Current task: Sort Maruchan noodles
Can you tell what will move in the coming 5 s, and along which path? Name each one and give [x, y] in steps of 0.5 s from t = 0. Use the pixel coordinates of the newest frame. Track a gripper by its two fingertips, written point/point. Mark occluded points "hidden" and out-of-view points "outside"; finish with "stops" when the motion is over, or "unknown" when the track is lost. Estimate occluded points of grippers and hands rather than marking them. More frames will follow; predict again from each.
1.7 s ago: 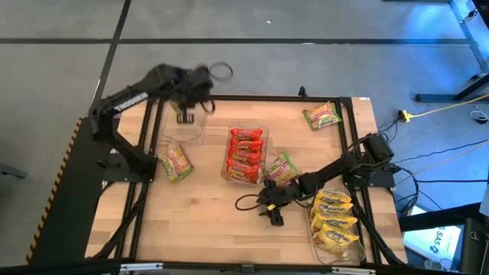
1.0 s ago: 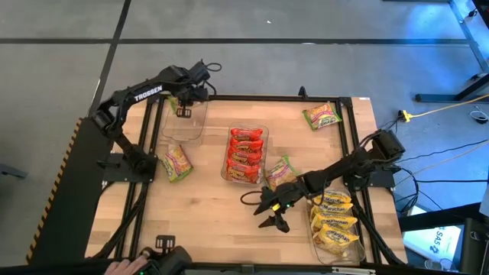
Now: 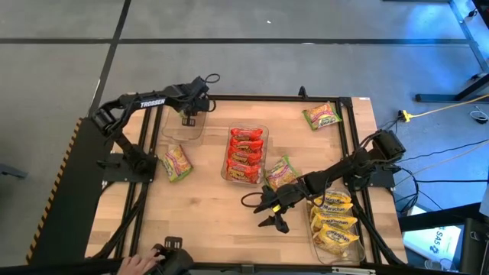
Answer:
green and pink noodle packet: [281, 174] [281, 174] [281, 174] [281, 174] [281, 174] [279, 177] [274, 194] [262, 211] [251, 214] [249, 214] [247, 216]
robot's left gripper: [195, 105]/[194, 109] [197, 95]/[197, 100] [197, 87]/[198, 93] [211, 98]/[213, 104] [214, 147]/[215, 153] [218, 181]/[218, 188] [221, 212]/[220, 218] [225, 229]/[225, 236] [236, 222]/[237, 228] [229, 206]/[232, 211] [237, 230]/[237, 237]
robot's right gripper: [258, 225]/[255, 214] [257, 224]/[254, 213] [258, 225]/[255, 213] [269, 225]/[267, 214] [282, 184]/[284, 172] [280, 188]/[281, 176] [274, 209]/[274, 197] [264, 226]/[265, 214] [245, 227]/[246, 215] [255, 222]/[256, 209] [257, 202]/[261, 191]

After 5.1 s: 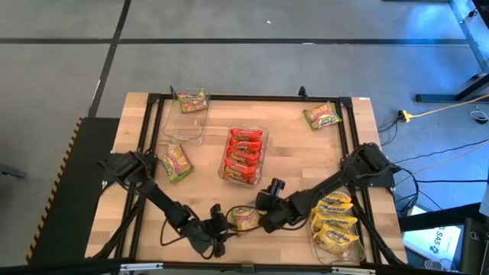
green and pink noodle packet: [247, 217] [254, 225] [254, 225] [254, 225] [254, 225] [254, 225] [254, 225] [253, 227] [249, 228] stops
robot's left gripper: [237, 228]/[238, 234] [229, 207]/[231, 212] [232, 223]/[234, 229] [237, 227]/[238, 233] [239, 225]/[240, 231] [240, 224]/[241, 229] [243, 222]/[244, 228] [244, 224]/[244, 230] [232, 235]/[232, 241] [236, 218]/[237, 228] [236, 208]/[238, 219]
robot's right gripper: [257, 204]/[261, 192] [268, 232]/[270, 220] [268, 224]/[270, 212] [260, 224]/[263, 215] [260, 224]/[264, 217] [254, 227]/[259, 217] [249, 225]/[252, 216] [251, 225]/[252, 219] [250, 226]/[249, 221] stops

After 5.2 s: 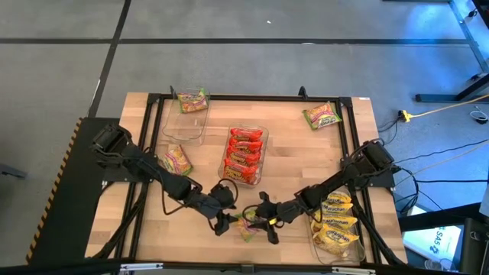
green and pink noodle packet: [248, 225] [242, 222] [242, 222] [245, 223] [246, 223] [242, 213] [237, 201] [239, 199] [242, 196] stops
robot's left gripper: [236, 208]/[238, 219] [237, 215]/[238, 226] [235, 220]/[236, 227] [234, 222]/[234, 228] [240, 222]/[239, 230] [228, 210]/[227, 219] [230, 196]/[230, 205] [232, 194]/[233, 203] [236, 192]/[236, 201] [235, 194]/[235, 202] [234, 189]/[234, 202]
robot's right gripper: [247, 226]/[247, 220] [241, 225]/[240, 219] [238, 226]/[237, 218] [259, 224]/[257, 209] [276, 234]/[274, 219] [268, 222]/[266, 207] [262, 209]/[259, 194] [258, 212]/[254, 192] [249, 212]/[245, 189] [247, 203]/[246, 192] [246, 202]/[246, 194]

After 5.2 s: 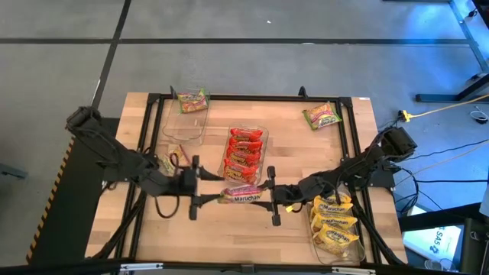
green and pink noodle packet: [241, 195] [238, 189] [239, 191] [240, 191] [239, 190] [239, 189] [239, 189] [239, 189] [238, 188] [198, 173] [187, 139]
robot's left gripper: [226, 180]/[226, 195] [219, 168]/[220, 183] [226, 170]/[227, 185] [231, 170]/[233, 189] [240, 171]/[241, 190] [240, 180]/[243, 198] [237, 182]/[239, 200] [237, 182]/[239, 195] [237, 187]/[238, 195] [219, 174]/[220, 182] [193, 132]/[195, 140]
robot's right gripper: [246, 202]/[246, 194] [244, 196]/[244, 189] [244, 197]/[244, 190] [245, 197]/[244, 190] [245, 195]/[244, 188] [245, 195]/[244, 188] [244, 193]/[244, 186] [244, 194]/[244, 187] [244, 196]/[243, 185] [255, 202]/[252, 187] [256, 202]/[253, 187]

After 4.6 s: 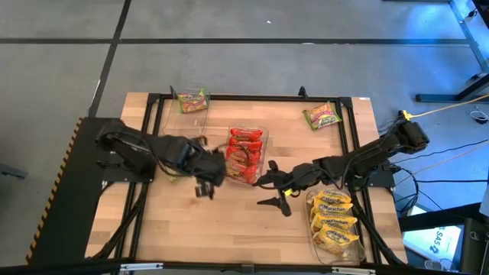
green and pink noodle packet: [188, 170] [186, 132] [187, 113] [191, 112] [193, 112] [191, 109] stops
green and pink noodle packet: [176, 163] [176, 163] [176, 163] [176, 163] [176, 163] [176, 163] [176, 163] [176, 163] [175, 163] [176, 163] [185, 175]
robot's left gripper: [212, 165]/[213, 173] [187, 125]/[189, 132] [189, 102]/[190, 108] [193, 111]/[194, 117] [192, 105]/[194, 112] [190, 96]/[193, 107] [194, 85]/[199, 97] [194, 117]/[202, 126] [178, 154]/[188, 162] [164, 151]/[175, 157] [177, 160]/[187, 168]

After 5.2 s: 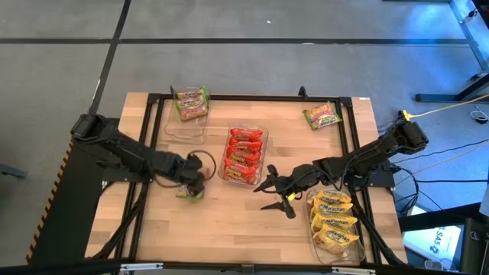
green and pink noodle packet: [191, 183] [197, 194] [203, 204] [206, 210] [206, 212] [214, 215] [219, 212] stops
robot's left gripper: [189, 171]/[197, 181] [198, 195]/[202, 206] [209, 209]/[211, 222] [223, 227]/[221, 240] [183, 198]/[189, 209] [203, 222]/[205, 235] [209, 223]/[212, 235] [210, 222]/[212, 235] [203, 220]/[204, 234] [201, 217]/[208, 224] [201, 213]/[210, 216]
robot's right gripper: [260, 209]/[255, 193] [263, 214]/[256, 199] [270, 232]/[265, 217] [269, 240]/[265, 224] [260, 233]/[259, 217] [261, 236]/[259, 221] [260, 237]/[258, 222] [254, 245]/[251, 229] [247, 233]/[246, 217] [246, 226]/[243, 211] [239, 220]/[238, 205]

